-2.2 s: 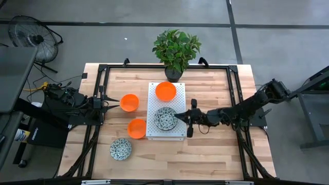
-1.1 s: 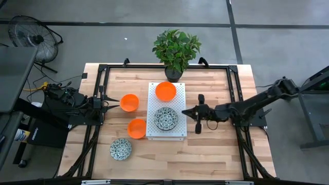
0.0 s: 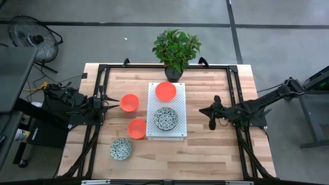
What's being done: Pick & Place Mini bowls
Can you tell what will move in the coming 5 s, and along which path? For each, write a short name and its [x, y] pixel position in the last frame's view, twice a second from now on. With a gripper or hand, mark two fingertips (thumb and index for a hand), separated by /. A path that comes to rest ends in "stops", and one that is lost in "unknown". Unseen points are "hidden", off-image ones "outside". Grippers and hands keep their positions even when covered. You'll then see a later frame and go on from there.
robot's left gripper: [120, 102]/[120, 105] [120, 101]/[120, 105] [120, 99]/[120, 102] [120, 98]/[120, 102] [120, 98]/[120, 102] [120, 98]/[120, 102] [120, 98]/[120, 102] [120, 101]/[120, 105] [120, 103]/[119, 107] [118, 117]/[117, 120] [115, 124]/[114, 127]
robot's right gripper: [198, 111]/[198, 111] [203, 112]/[203, 112] [202, 110]/[202, 110] [201, 109]/[201, 109] [203, 108]/[203, 108] [206, 107]/[206, 107] [206, 106]/[206, 106] [206, 108]/[206, 108] [206, 105]/[206, 105] stops

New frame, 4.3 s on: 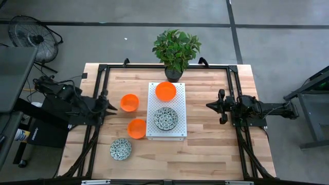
robot's left gripper: [118, 111]/[117, 114] [115, 121]/[114, 124] [113, 130]/[112, 133] [110, 137]/[110, 140] [110, 137]/[111, 140] [112, 139]/[113, 141] [117, 135]/[118, 138] [116, 136]/[117, 139] [117, 137]/[118, 144] [121, 139]/[121, 145] [121, 140]/[121, 143]

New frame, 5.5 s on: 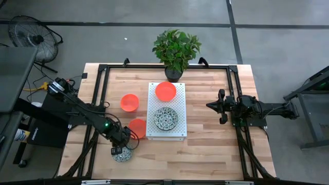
green and white patterned bowl: [122, 151] [120, 154] [123, 152] [131, 141] [141, 127] [151, 116] [159, 112] [162, 112] [164, 114] stops
robot's left gripper: [121, 142]/[121, 143] [121, 144]/[121, 144] [122, 142]/[122, 142] [132, 129]/[132, 130] [139, 118]/[139, 118] [152, 106]/[152, 106] [161, 103]/[161, 103] [164, 103]/[164, 103] [164, 106]/[164, 106] [164, 106]/[164, 106] [165, 109]/[165, 109]

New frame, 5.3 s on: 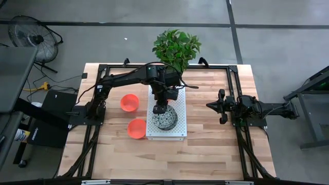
robot's left gripper: [166, 108]/[166, 109] [167, 108]/[167, 109] [165, 109]/[165, 110] [166, 108]/[165, 110] [166, 106]/[165, 110] [164, 104]/[164, 108] [164, 101]/[163, 104] [162, 92]/[160, 96] [158, 91]/[158, 91] [156, 97]/[156, 97] [158, 110]/[158, 110]

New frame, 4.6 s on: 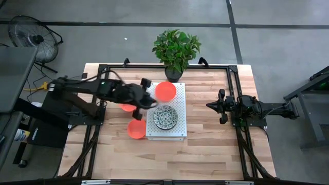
robot's left gripper: [157, 100]/[157, 100] [159, 111]/[159, 111] [161, 109]/[161, 109] [162, 110]/[162, 110] [144, 106]/[144, 106] [128, 121]/[128, 121] [128, 127]/[127, 128] [131, 132]/[126, 135] [133, 131]/[129, 134] [133, 130]/[129, 133] [131, 131]/[131, 131]

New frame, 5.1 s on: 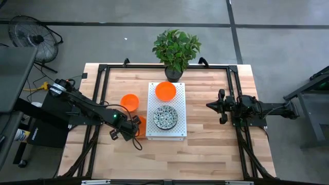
orange bowl: [137, 126] [135, 127] [132, 128] [129, 123] [130, 107] [138, 94] [145, 81] [151, 79] [155, 79] [159, 81] [163, 83]
human hand: outside outside outside outside outside outside outside outside [126, 181]/[121, 173] [130, 182]/[128, 175] [134, 183]/[135, 177]
robot's left gripper: [131, 131]/[131, 131] [128, 131]/[128, 131] [124, 135]/[124, 135] [122, 127]/[122, 127] [123, 108]/[123, 108] [130, 97]/[130, 97] [138, 84]/[138, 84] [145, 79]/[145, 79] [150, 81]/[150, 81] [153, 84]/[153, 84] [156, 82]/[156, 82]

